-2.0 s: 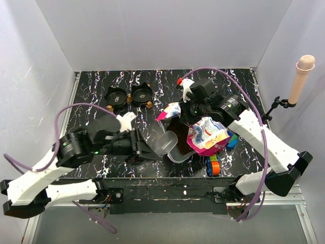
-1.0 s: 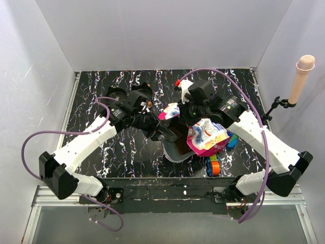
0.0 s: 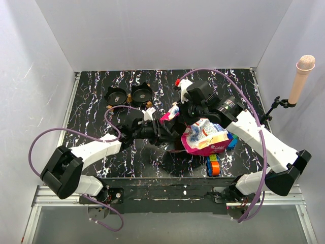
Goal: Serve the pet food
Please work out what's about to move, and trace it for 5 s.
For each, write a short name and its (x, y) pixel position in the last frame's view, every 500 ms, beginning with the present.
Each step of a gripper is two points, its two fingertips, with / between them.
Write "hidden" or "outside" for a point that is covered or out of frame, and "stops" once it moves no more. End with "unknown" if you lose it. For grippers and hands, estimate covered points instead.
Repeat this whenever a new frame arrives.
clear plastic scoop: (174, 135) (172, 134) (172, 130) (170, 131) (173, 132) (174, 130) (175, 129) (174, 127) (170, 130) (168, 129) (168, 126)
robot's left gripper: (172, 141)/(174, 139) (169, 144)/(169, 142) (168, 138)/(168, 137) (164, 141)/(165, 139) (172, 134)/(174, 130) (175, 137)/(177, 135) (173, 134)/(173, 132) (170, 137)/(171, 135) (164, 140)/(164, 138) (162, 143)/(162, 141) (160, 141)/(160, 140)
robot's right gripper: (179, 120)/(180, 119) (180, 118)/(181, 117) (184, 112)/(185, 112) (186, 112)/(187, 111) (180, 118)/(181, 117) (178, 119)/(179, 119) (182, 115)/(183, 114) (186, 111)/(187, 110) (189, 108)/(190, 108) (190, 108)/(191, 107) (191, 106)/(192, 106)

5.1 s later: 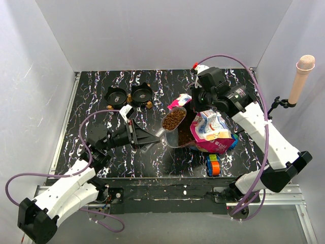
clear plastic scoop: (168, 126) (166, 107) (159, 93) (143, 87) (140, 91) (137, 94) stops
pink pet food bag: (200, 128) (199, 129) (200, 132) (203, 136) stops
robot's left gripper: (160, 139)/(160, 138) (161, 121)/(161, 119) (157, 103)/(157, 100) (142, 96)/(142, 93) (137, 97)/(137, 94) (137, 102)/(137, 100) (137, 104)/(136, 101) (136, 101)/(136, 97) (138, 98)/(138, 94) (138, 94)/(139, 90) (140, 94)/(140, 91)
robot's right gripper: (191, 106)/(192, 106) (190, 109)/(191, 109) (194, 115)/(195, 115) (197, 118)/(198, 118) stops

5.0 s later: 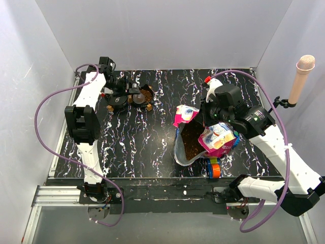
clear plastic scoop: (138, 95) (138, 95) (139, 93) (140, 89) (142, 99) (158, 121) (178, 130) (183, 137) (189, 135) (190, 131) (188, 129)
pink pet food bag: (203, 136) (203, 136) (203, 136) (203, 136) (203, 134) (203, 132) (204, 130) (204, 130) stops
robot's left gripper: (140, 94)/(140, 91) (139, 92)/(139, 88) (142, 90)/(142, 87) (143, 88)/(143, 84) (141, 102)/(143, 98) (146, 126)/(147, 121) (172, 140)/(175, 135) (185, 138)/(188, 134) (191, 138)/(193, 136) (191, 139)/(193, 137) (188, 132)/(190, 131)
robot's right gripper: (196, 118)/(197, 117) (196, 118)/(197, 117) (196, 118)/(197, 117) (196, 118)/(197, 117) (196, 114)/(197, 114) (194, 111)/(195, 111) (193, 107)/(195, 107) (194, 107)/(195, 107) (194, 111)/(195, 110) (193, 114)/(195, 114) (197, 110)/(198, 109)

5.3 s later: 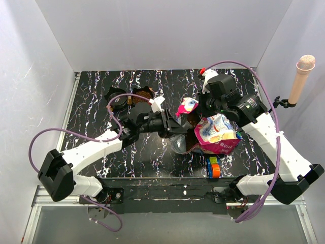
clear plastic scoop: (186, 127) (183, 129) (184, 129) (183, 129) (183, 129) (182, 128) (180, 128) (180, 127) (177, 128) (173, 115) (167, 95)
robot's left gripper: (184, 132)/(186, 131) (179, 138)/(181, 137) (178, 140)/(180, 137) (176, 141)/(177, 139) (182, 138)/(183, 135) (176, 138)/(177, 136) (175, 138)/(176, 136) (171, 139)/(171, 137) (167, 141)/(167, 139) (166, 135)/(166, 133) (164, 112)/(164, 110)

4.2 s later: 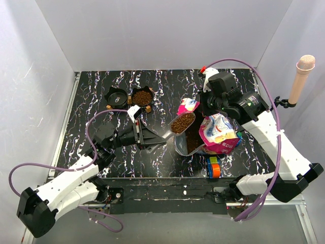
clear plastic scoop: (176, 128) (171, 108) (163, 87) (142, 85) (120, 83) (115, 94) (114, 101) (113, 102) stops
robot's left gripper: (166, 141)/(166, 139) (166, 125)/(165, 123) (159, 100)/(158, 98) (132, 83)/(131, 80) (120, 89)/(119, 86) (116, 102)/(115, 99) (115, 108)/(114, 105) (114, 107)/(113, 104) (113, 107)/(113, 104) (112, 104)/(111, 100) (111, 101)/(111, 97)

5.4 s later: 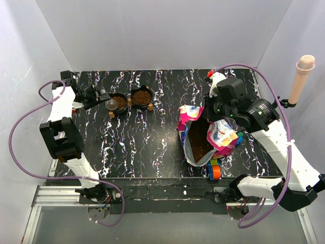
clear plastic scoop: (110, 102) (111, 100) (119, 110) (126, 120) (124, 134) (118, 144) (116, 148) (124, 146) (131, 144) (132, 143) (119, 157)
pink pet food bag: (206, 136) (206, 136) (206, 136) (206, 137) (206, 138) (206, 138) (203, 136) (198, 135) (193, 134) (176, 135) (159, 142)
robot's left gripper: (110, 99)/(109, 95) (112, 96)/(111, 92) (116, 94)/(116, 90) (128, 126)/(130, 123) (124, 142)/(127, 140) (113, 146)/(124, 136) (151, 136)/(167, 128) (166, 126)/(183, 123) (166, 124)/(174, 123) (151, 124)/(152, 124) (146, 131)/(147, 130)
robot's right gripper: (202, 113)/(203, 113) (201, 114)/(202, 113) (201, 114)/(202, 114) (201, 114)/(202, 114) (203, 116)/(204, 116) (202, 115)/(204, 115) (199, 107)/(200, 106) (194, 102)/(195, 102) (190, 105)/(191, 105) (167, 108)/(168, 107) (168, 124)/(181, 113)

